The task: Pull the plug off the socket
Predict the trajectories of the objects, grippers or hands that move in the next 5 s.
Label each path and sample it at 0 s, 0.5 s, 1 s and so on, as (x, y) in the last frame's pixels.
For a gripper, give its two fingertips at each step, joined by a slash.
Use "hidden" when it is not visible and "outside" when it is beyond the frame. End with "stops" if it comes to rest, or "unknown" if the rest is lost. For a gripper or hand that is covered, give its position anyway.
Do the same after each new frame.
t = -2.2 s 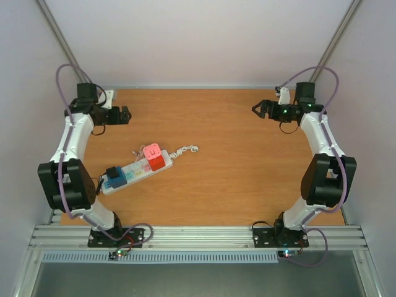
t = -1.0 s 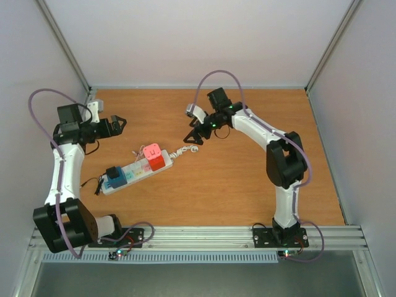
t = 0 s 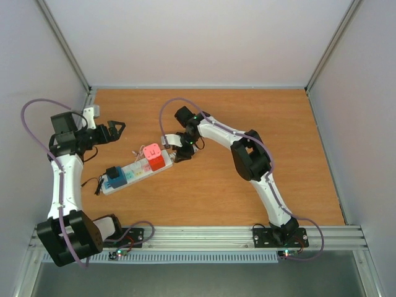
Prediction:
white power strip with blue and red cubes: (137, 171) (137, 171) (144, 171) (163, 168) (182, 165) (193, 164) stops
black power adapter with cord: (112, 173) (112, 173) (119, 170) (139, 163) (160, 159) (173, 157) stops
pink plug adapter: (152, 151) (152, 151) (160, 152) (182, 152) (203, 152) (215, 152) (218, 152) (218, 152) (218, 152) (218, 152) hidden
robot's left gripper: (106, 127)/(125, 125) (106, 128)/(124, 126) (102, 128)/(121, 126) (110, 130)/(129, 131) (128, 128)/(145, 137) (154, 134)/(163, 154) (163, 141)/(166, 162) (171, 145)/(171, 161) (175, 146)/(175, 158) (176, 150)/(175, 158) (176, 152)/(175, 158)
robot's right gripper: (177, 162)/(171, 151) (176, 159)/(173, 154) (184, 162)/(182, 157) (205, 166)/(203, 161) (225, 169)/(224, 164) (237, 169)/(236, 163) (245, 166)/(244, 147) (228, 144)/(229, 122) (195, 160)/(193, 138) (186, 169)/(181, 148) (180, 169)/(177, 150)

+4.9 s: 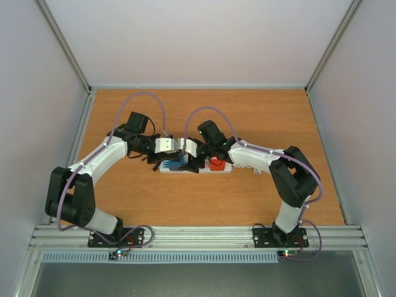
black power adapter with cord: (175, 157) (175, 157) (175, 157) (174, 157) (173, 159) (172, 159) (170, 157) (156, 142) (130, 113) (113, 101) (125, 104)
robot's left gripper: (176, 152)/(175, 158) (176, 152)/(176, 158) (176, 152)/(176, 158) (175, 153)/(175, 159) (174, 155)/(174, 161) (174, 153)/(174, 160) (172, 154)/(171, 160) (155, 138)/(157, 143) (125, 109)/(129, 111) (108, 98)/(113, 98) (122, 101)/(126, 101)
robot's right gripper: (181, 170)/(178, 150) (179, 169)/(176, 154) (179, 169)/(177, 154) (179, 169)/(176, 155) (179, 170)/(176, 156) (179, 171)/(176, 157) (179, 171)/(176, 156) (177, 170)/(173, 149) (171, 160)/(168, 137) (178, 155)/(176, 131) (188, 148)/(188, 124)

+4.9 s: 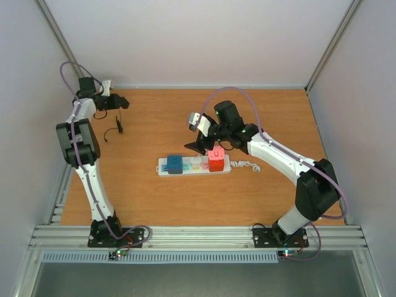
robot's left gripper: (121, 101)/(125, 100) (128, 104)/(131, 103) (120, 105)/(129, 104) (112, 102)/(128, 102) (102, 94)/(121, 100) (120, 104)/(135, 116) (156, 119)/(163, 138) (167, 133)/(171, 152) stops
robot's right gripper: (187, 148)/(188, 124) (189, 149)/(189, 125) (189, 149)/(190, 125) (189, 149)/(189, 125) (192, 154)/(193, 130) (211, 152)/(213, 130) (217, 159)/(217, 141) (216, 158)/(215, 142) (217, 157)/(215, 144) stops

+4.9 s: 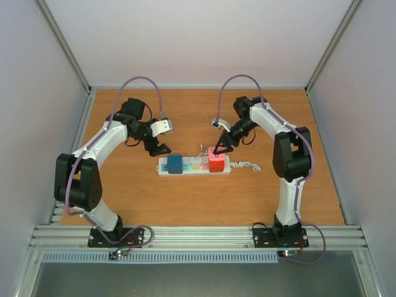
robot's left gripper: (167, 133)/(171, 152) (167, 132)/(172, 151) (171, 133)/(174, 152) (175, 136)/(177, 155) (185, 148)/(185, 166) (207, 149)/(207, 166) (213, 150)/(214, 160) (215, 152)/(216, 158) (217, 153)/(217, 156) stops
robot's right gripper: (216, 155)/(214, 146) (218, 154)/(216, 146) (222, 163)/(219, 149) (219, 163)/(217, 147) (217, 164)/(215, 155) (216, 163)/(215, 156) (217, 165)/(216, 154) stops

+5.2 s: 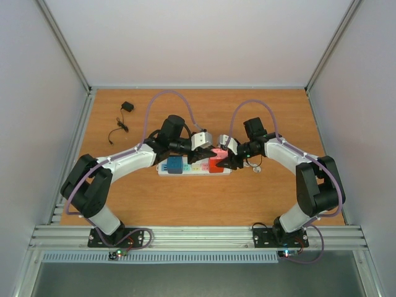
pink plug adapter: (218, 153) (211, 148) (204, 133) (205, 122) (206, 120) (207, 120) (208, 121) (207, 123) (205, 128) stops
robot's left gripper: (217, 151)/(217, 154) (208, 146)/(209, 149) (197, 128)/(198, 132) (198, 117)/(199, 121) (199, 115)/(199, 118) (201, 116)/(201, 119) (202, 117)/(202, 120) (201, 122)/(202, 124) (201, 126)/(201, 129) (198, 123)/(198, 126) (198, 125)/(198, 128)
robot's right gripper: (218, 166)/(216, 155) (219, 169)/(217, 151) (219, 145)/(221, 125) (215, 132)/(219, 112) (211, 134)/(214, 112) (209, 136)/(211, 113) (207, 138)/(209, 114) (206, 132)/(208, 113) (206, 133)/(207, 115) (205, 143)/(204, 121) (203, 136)/(203, 125)

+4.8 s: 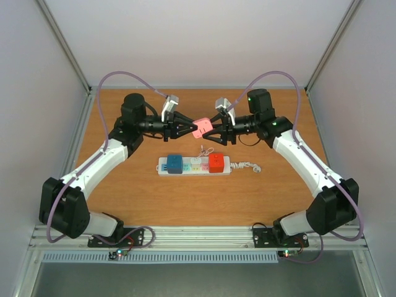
pink plug adapter: (203, 127) (202, 129) (193, 121) (175, 113) hidden hidden hidden hidden (147, 114) hidden (147, 114)
robot's left gripper: (198, 124)/(198, 127) (198, 127)/(199, 130) (188, 117)/(189, 120) (171, 109)/(173, 112) (157, 114)/(160, 116) (151, 110)/(153, 112) (147, 106)/(149, 111) (145, 105)/(153, 119) (144, 89)/(158, 106) (144, 89)/(162, 106) (160, 129)/(168, 149)
robot's right gripper: (204, 138)/(204, 124) (202, 135)/(202, 125) (202, 138)/(202, 116) (204, 138)/(206, 115) (205, 140)/(208, 117) (205, 140)/(209, 117) (205, 140)/(209, 118) (205, 138)/(208, 115) (206, 128)/(213, 105) (210, 129)/(218, 105) (204, 154)/(203, 131)

